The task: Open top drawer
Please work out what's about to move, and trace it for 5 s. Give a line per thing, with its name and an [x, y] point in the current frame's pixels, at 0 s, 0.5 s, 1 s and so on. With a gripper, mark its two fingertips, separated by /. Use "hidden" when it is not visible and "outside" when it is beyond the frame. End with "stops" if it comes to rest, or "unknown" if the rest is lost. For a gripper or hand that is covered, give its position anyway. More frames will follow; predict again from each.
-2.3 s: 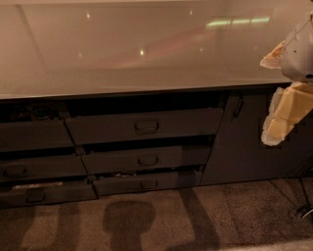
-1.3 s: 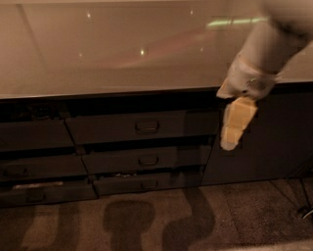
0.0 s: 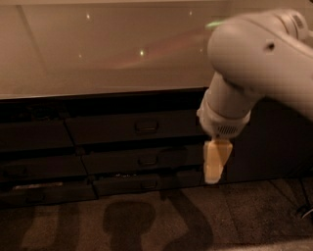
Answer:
white gripper with yellow fingers: [211, 181]/[198, 114] [215, 185]/[202, 119] [220, 189]/[206, 124] [223, 189]/[212, 130] [223, 187]/[213, 136] [222, 191]/[213, 139] [226, 207]/[217, 145] [225, 212]/[215, 148] [226, 209]/[220, 147] [226, 210]/[212, 147] [226, 205]/[212, 146]

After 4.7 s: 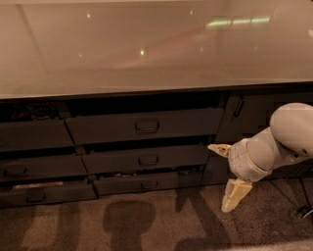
white gripper with yellow fingers: [226, 210]/[209, 147] [227, 203]/[214, 146] [228, 194]/[217, 141] [229, 182]/[220, 132] [230, 171]/[224, 124] [227, 161]/[222, 117] [224, 160]/[217, 116] [210, 159]/[205, 114] [197, 158]/[193, 111] [187, 160]/[185, 111] [186, 167]/[184, 115]

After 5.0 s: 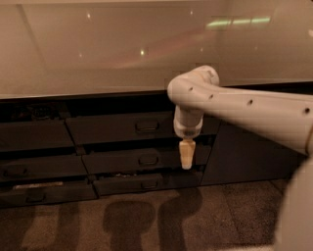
white gripper with yellow fingers: [186, 167]/[184, 115] [187, 180]/[183, 125] [188, 184]/[183, 128] [188, 182]/[184, 125] [189, 180]/[185, 123] [194, 166]/[190, 110] [198, 149]/[195, 97] [200, 149]/[197, 98] [205, 149]/[203, 101] [210, 149]/[207, 103] [200, 148]/[196, 103]

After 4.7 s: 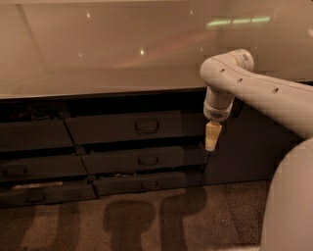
white gripper with yellow fingers: [210, 149]/[207, 103] [194, 148]/[190, 103] [185, 148]/[179, 103] [179, 148]/[171, 103] [183, 149]/[178, 104] [190, 149]/[187, 105] [191, 149]/[188, 105] [191, 147]/[188, 107] [189, 139]/[187, 115] [187, 132]/[187, 121] [187, 130]/[186, 123]

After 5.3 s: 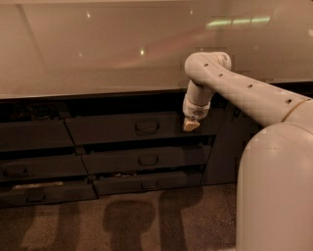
dark gray drawer with metal handle: [145, 121] [145, 122] [145, 123] [145, 126] [145, 131] [145, 131] [145, 132] stops
white gripper with yellow fingers: [187, 130]/[186, 123] [187, 129]/[187, 122] [187, 128]/[187, 122] [188, 129]/[187, 123] [189, 132]/[188, 126] [190, 133]/[188, 127] [190, 134]/[188, 127] [191, 135]/[189, 129] stops

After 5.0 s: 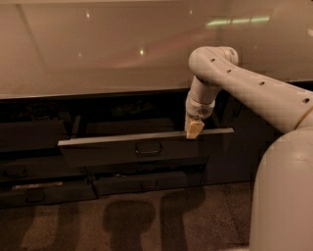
white gripper with yellow fingers: [191, 137]/[189, 131] [192, 139]/[190, 133] [191, 140]/[190, 134] [191, 141]/[190, 134] [192, 142]/[190, 135] [192, 143]/[190, 136] [193, 145]/[190, 137] [190, 142]/[188, 137] [190, 132]/[187, 129] [190, 125]/[188, 122] [191, 125]/[189, 123]

